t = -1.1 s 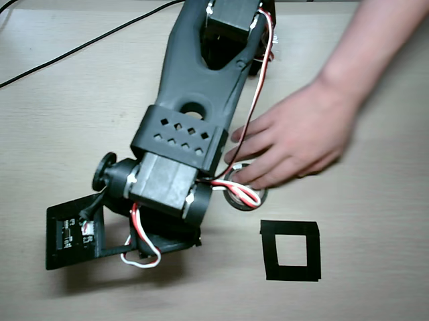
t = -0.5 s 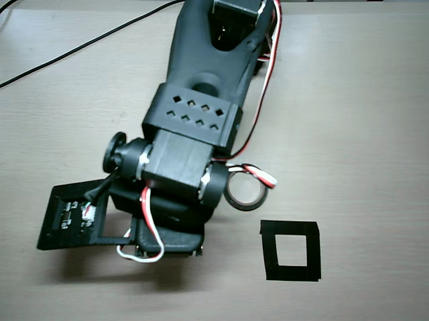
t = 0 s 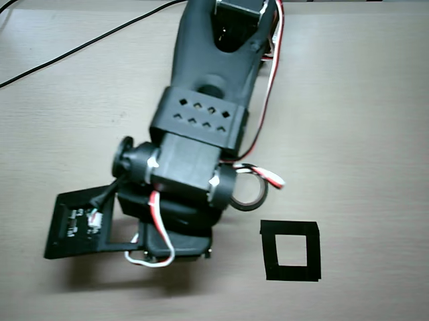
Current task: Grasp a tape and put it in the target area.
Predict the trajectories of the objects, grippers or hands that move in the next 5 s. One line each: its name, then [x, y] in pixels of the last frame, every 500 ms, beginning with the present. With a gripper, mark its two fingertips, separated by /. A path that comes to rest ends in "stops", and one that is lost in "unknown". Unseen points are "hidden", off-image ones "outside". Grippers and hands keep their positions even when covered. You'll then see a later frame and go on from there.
robot gripper: [182, 232]/[183, 197] [198, 223]/[196, 189] [220, 205]/[212, 173] [239, 182]/[226, 156] [239, 179]/[229, 160] [248, 196]/[241, 185] [276, 238]/[268, 228] [289, 245]/[281, 235] [288, 245]/[280, 235] [288, 246]/[277, 232] [269, 275]/[256, 256]

